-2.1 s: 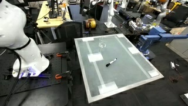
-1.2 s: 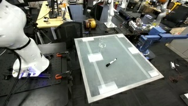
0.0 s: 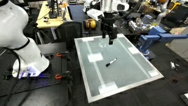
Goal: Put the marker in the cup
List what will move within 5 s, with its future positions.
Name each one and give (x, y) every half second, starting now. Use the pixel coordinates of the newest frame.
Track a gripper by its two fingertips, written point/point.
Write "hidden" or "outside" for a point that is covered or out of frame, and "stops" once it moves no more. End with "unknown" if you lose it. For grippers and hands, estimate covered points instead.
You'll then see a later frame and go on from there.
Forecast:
black and white marker: (111, 62) (111, 62) (111, 62) (111, 62) (111, 62) (111, 62) (111, 62) (111, 62) (111, 62) (112, 56) (111, 50)
gripper: (111, 44)/(104, 38) (113, 54)/(105, 48) (112, 60)/(103, 54) (112, 60)/(103, 54) (113, 62)/(105, 56) (115, 64)/(107, 58) (116, 63)/(109, 58) (114, 63)/(112, 61) (113, 61)/(112, 60) (115, 57)/(113, 56) (113, 51)/(112, 50)

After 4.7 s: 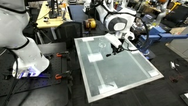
black and white marker: (112, 54) (109, 47) (109, 43) (108, 42) (107, 40) (109, 39) (110, 37) (109, 33) (109, 32) (107, 33) (105, 33)
gripper: (115, 54)/(114, 53) (111, 48)/(110, 46) (111, 44)/(110, 43) (111, 41)/(111, 40) (110, 41)/(109, 40) (111, 40)/(110, 39) (113, 38)/(112, 37) (112, 31)/(110, 30) (113, 29)/(111, 29) (108, 30)/(107, 29) (106, 30)/(104, 30)

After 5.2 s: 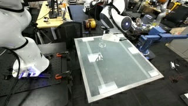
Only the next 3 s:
black and white marker: (104, 32) (103, 32) (102, 35) (103, 37) (104, 41) stops
gripper: (106, 30)/(104, 29) (105, 30)/(103, 30) (103, 33)/(101, 33) (103, 33)/(101, 33) (106, 33)/(100, 33) (108, 30)/(100, 31) (108, 23)/(100, 25)

